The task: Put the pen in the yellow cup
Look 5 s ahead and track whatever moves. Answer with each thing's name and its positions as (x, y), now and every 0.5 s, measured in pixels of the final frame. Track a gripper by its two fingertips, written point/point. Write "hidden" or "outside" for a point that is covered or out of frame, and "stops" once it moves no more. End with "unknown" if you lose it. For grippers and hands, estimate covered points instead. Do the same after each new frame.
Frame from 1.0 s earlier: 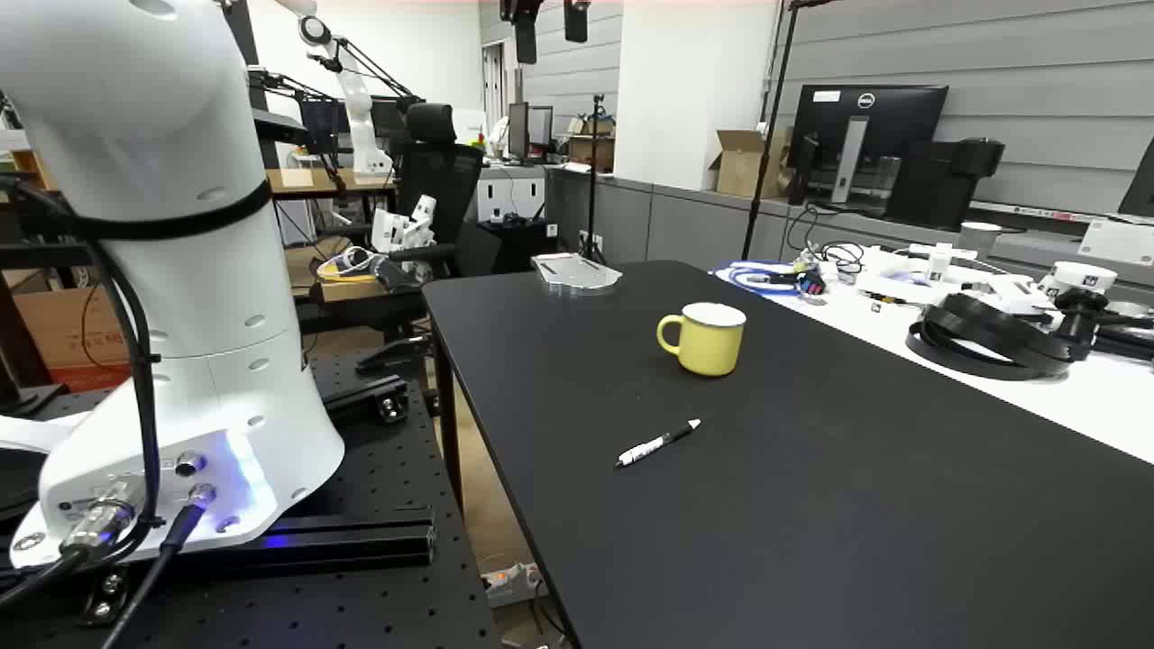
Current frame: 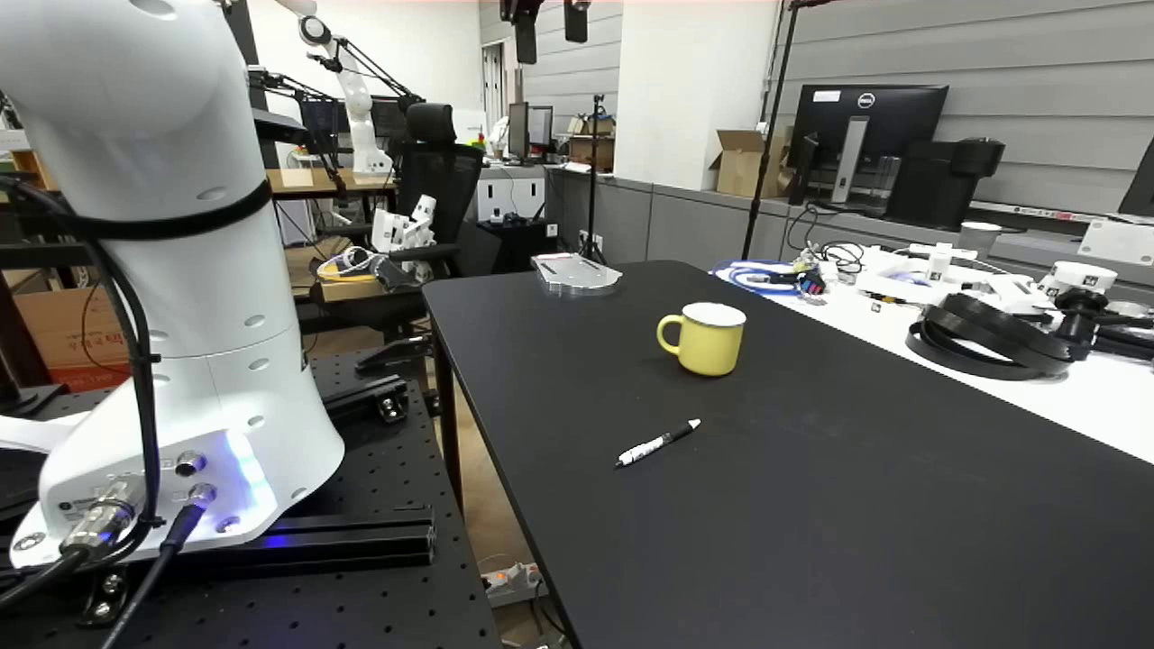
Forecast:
black two-finger gripper: (526, 63)/(577, 41) (534, 64)/(586, 44) (588, 85)/(657, 73) (681, 150)/(784, 153) (665, 234)/(750, 253) (652, 271)/(724, 297) (645, 312)/(717, 340) (644, 368)/(714, 401) (635, 395)/(701, 433) (626, 422)/(681, 456) (636, 437)/(667, 458)

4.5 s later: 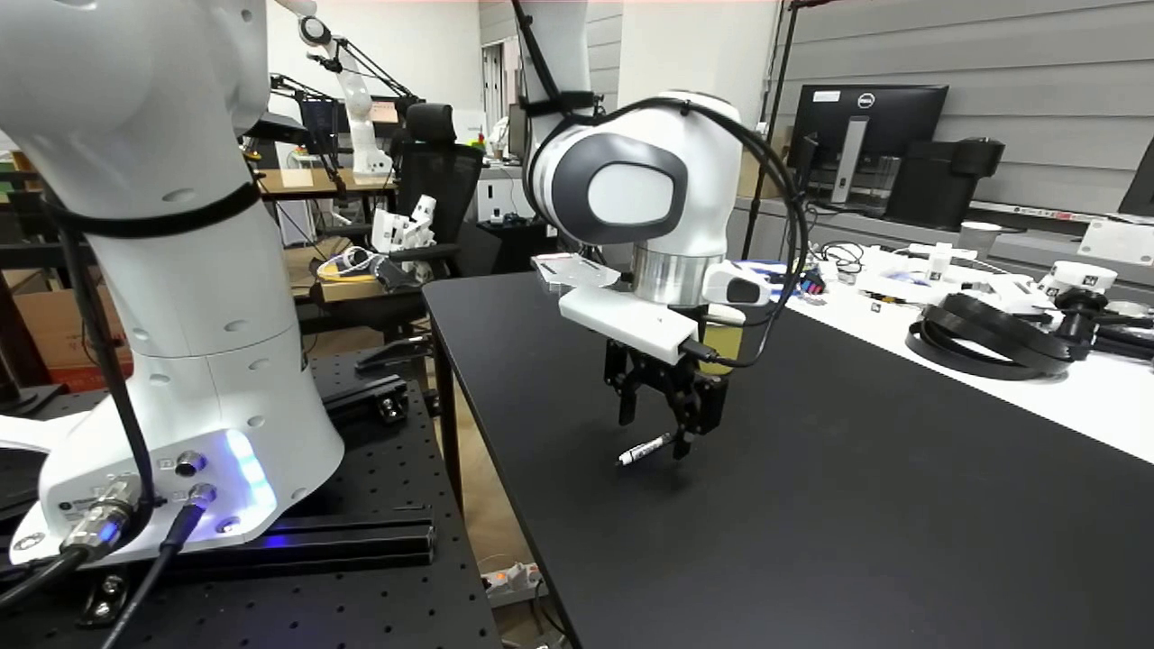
black and white pen: (658, 443) (657, 446) (659, 443) (682, 395) (693, 340) (694, 277) (699, 251) (705, 265) (706, 300) (701, 332) (701, 334)
black two-finger gripper: (626, 424)/(680, 458) (636, 438)/(666, 458) (648, 444)/(657, 452) (670, 396)/(677, 403) (682, 338)/(688, 345) (686, 271)/(688, 278) (690, 243)/(692, 250) (697, 257)/(699, 264) (707, 262)/(705, 272) (726, 214)/(714, 235) (743, 153)/(728, 186)

